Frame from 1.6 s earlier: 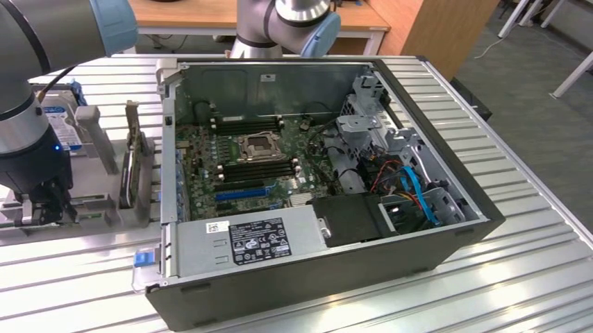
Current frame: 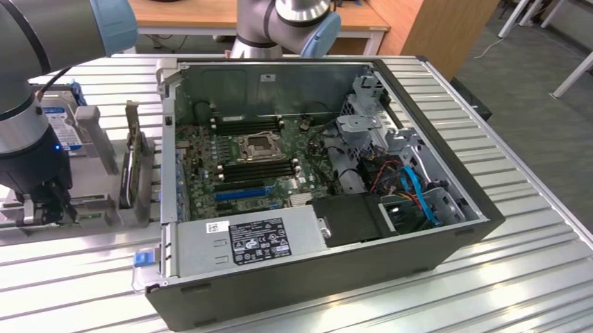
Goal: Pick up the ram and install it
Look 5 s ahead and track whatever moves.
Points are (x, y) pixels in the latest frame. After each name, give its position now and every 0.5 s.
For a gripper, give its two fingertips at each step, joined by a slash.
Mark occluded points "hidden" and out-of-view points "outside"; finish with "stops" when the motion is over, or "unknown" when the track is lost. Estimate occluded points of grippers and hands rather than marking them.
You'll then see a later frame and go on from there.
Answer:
green RAM stick: (48, 222) (48, 222) (48, 221) (45, 219) (42, 216) (39, 212) (35, 208) (32, 203) (27, 196) (22, 190) (18, 184)
black robot gripper: (68, 221)/(68, 217) (68, 221)/(68, 217) (67, 220)/(67, 217) (64, 217)/(65, 214) (61, 214)/(62, 210) (57, 209)/(58, 206) (54, 205)/(55, 201) (50, 200)/(51, 196) (44, 193)/(45, 190) (39, 186)/(41, 183) (34, 179)/(36, 176)

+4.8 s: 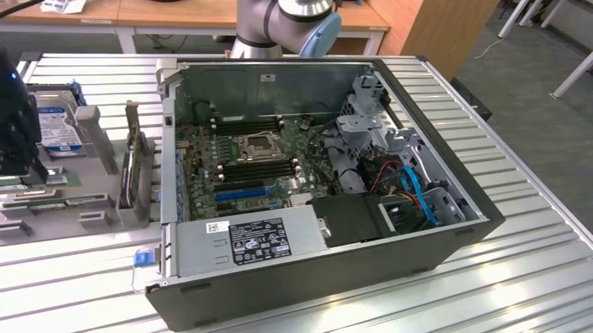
green RAM stick: (19, 186) (15, 180) (11, 175) (6, 168) (2, 160) (0, 153) (0, 147) (0, 141) (0, 136) (0, 131) (0, 129)
black robot gripper: (36, 182)/(38, 179) (31, 176)/(33, 172) (27, 171)/(29, 167) (21, 163)/(23, 160) (15, 156)/(17, 153) (11, 149)/(13, 146) (7, 144)/(9, 141) outside outside outside outside

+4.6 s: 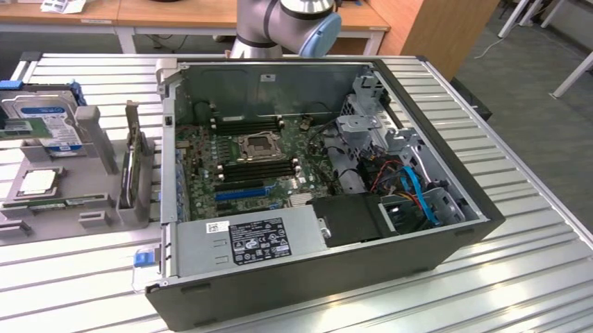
green RAM stick: (0, 130) (0, 129) (0, 129) (0, 129) (0, 129) (5, 129) (10, 128) (18, 128) (25, 127) (32, 127) (39, 126)
black robot gripper: outside outside outside outside (9, 125)/(12, 121) (16, 124)/(19, 121) (23, 124)/(26, 120) (31, 124)/(33, 120) (38, 123)/(41, 120) (46, 123)/(49, 119) (54, 122)/(57, 119)

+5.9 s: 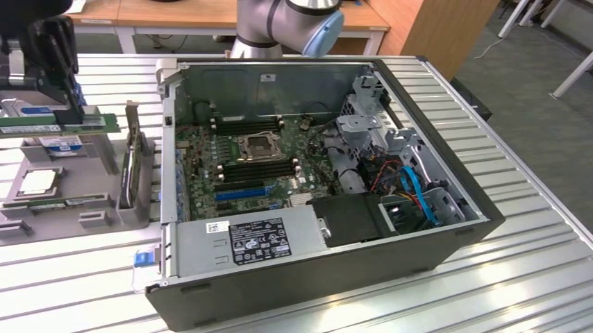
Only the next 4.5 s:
green RAM stick: (52, 126) (61, 125) (70, 125) (78, 124) (86, 123) (95, 123) (106, 122) (115, 121) (124, 121) (133, 120)
black robot gripper: (69, 121)/(71, 117) (80, 121)/(82, 117) (89, 120)/(91, 117) (99, 120)/(101, 117) (108, 120)/(110, 116) (117, 119)/(119, 115) (127, 118)/(129, 115) (136, 118)/(138, 114) (146, 117)/(147, 114) (156, 117)/(157, 114)

